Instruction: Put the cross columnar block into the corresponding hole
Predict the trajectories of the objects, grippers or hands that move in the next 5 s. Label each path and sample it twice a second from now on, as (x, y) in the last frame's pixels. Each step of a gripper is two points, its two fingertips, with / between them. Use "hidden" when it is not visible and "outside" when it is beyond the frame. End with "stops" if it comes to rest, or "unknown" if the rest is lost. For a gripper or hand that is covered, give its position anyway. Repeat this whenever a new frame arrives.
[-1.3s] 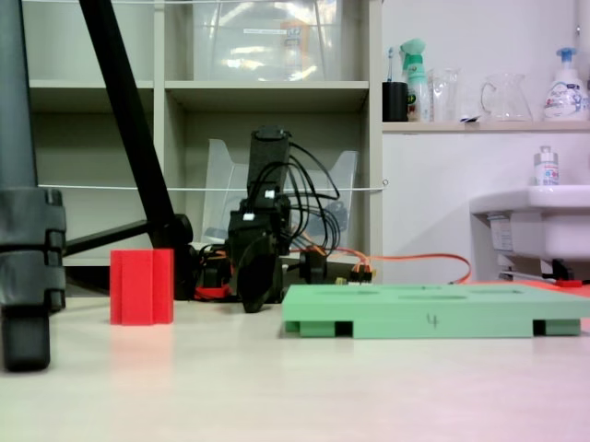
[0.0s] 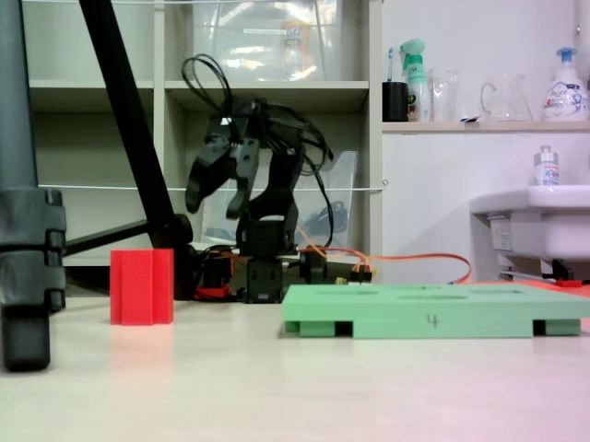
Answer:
red cross-shaped block: (142, 286) (142, 286) (142, 286) (143, 286) (149, 284) (211, 263) (344, 215) (387, 239) (410, 256) (415, 273) (414, 283)
black robot gripper: (192, 212)/(230, 218) (137, 190)/(213, 212) (117, 225)/(198, 246) (105, 253)/(186, 271) (113, 261)/(188, 274) (177, 241)/(249, 251) (312, 196)/(379, 201) (354, 223)/(421, 224) (376, 241)/(443, 239) (377, 257)/(449, 259) (369, 197)/(435, 203)

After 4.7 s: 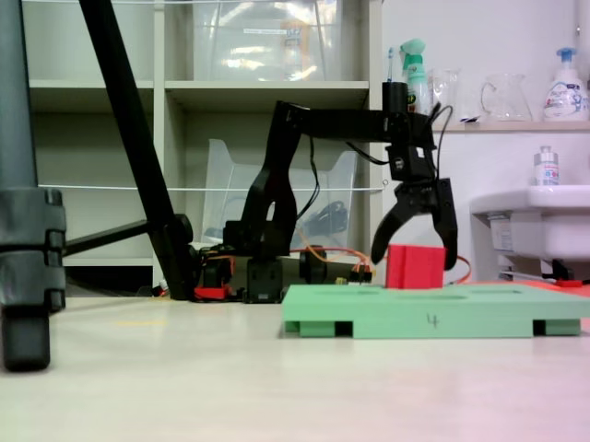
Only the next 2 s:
black robot gripper: (375, 263)/(449, 269) (364, 152)/(425, 158) (301, 195)/(305, 197) (265, 308)/(265, 310) (263, 309)/(265, 311)

